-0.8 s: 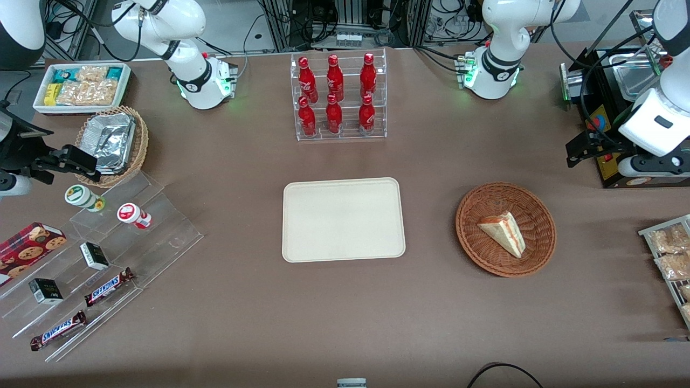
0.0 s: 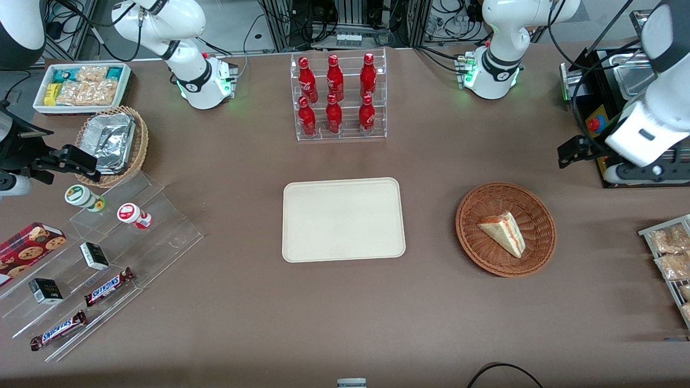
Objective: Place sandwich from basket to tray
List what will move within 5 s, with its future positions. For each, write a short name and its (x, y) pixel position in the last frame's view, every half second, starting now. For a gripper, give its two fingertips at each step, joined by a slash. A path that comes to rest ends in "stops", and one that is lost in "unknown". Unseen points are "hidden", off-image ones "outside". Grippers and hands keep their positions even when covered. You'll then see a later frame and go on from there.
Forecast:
triangular sandwich: (503, 233) (503, 233) (503, 233) (503, 233) (503, 233) (505, 234) (507, 233) (486, 228) (442, 221) (402, 216) (361, 212)
gripper: (562, 165)/(605, 164) (534, 196)/(567, 187) (513, 208)/(539, 193) (501, 221)/(525, 206) (495, 228)/(518, 213) (497, 229)/(511, 219) (505, 230)/(511, 225) (488, 217)/(496, 213) (429, 201)/(439, 199) (383, 196)/(391, 195) (353, 195)/(361, 195)

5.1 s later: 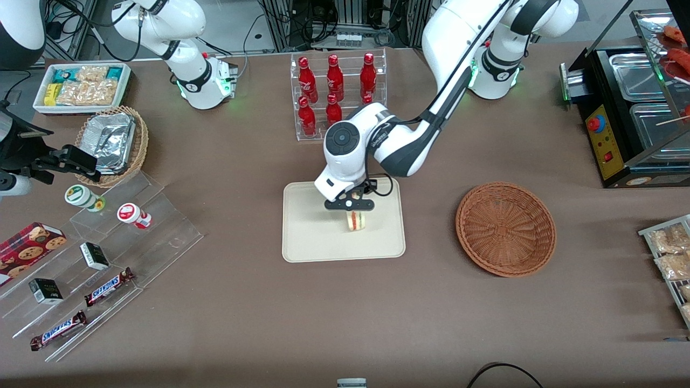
gripper: (351, 196)/(359, 196) (341, 198)/(349, 198) (338, 201)/(354, 202) (326, 204)/(355, 205) (358, 208)/(392, 203) (428, 204)/(465, 194) (500, 199)/(539, 193) (542, 178)/(585, 177) (556, 169)/(601, 168) (570, 169)/(617, 172) (580, 164)/(628, 165)

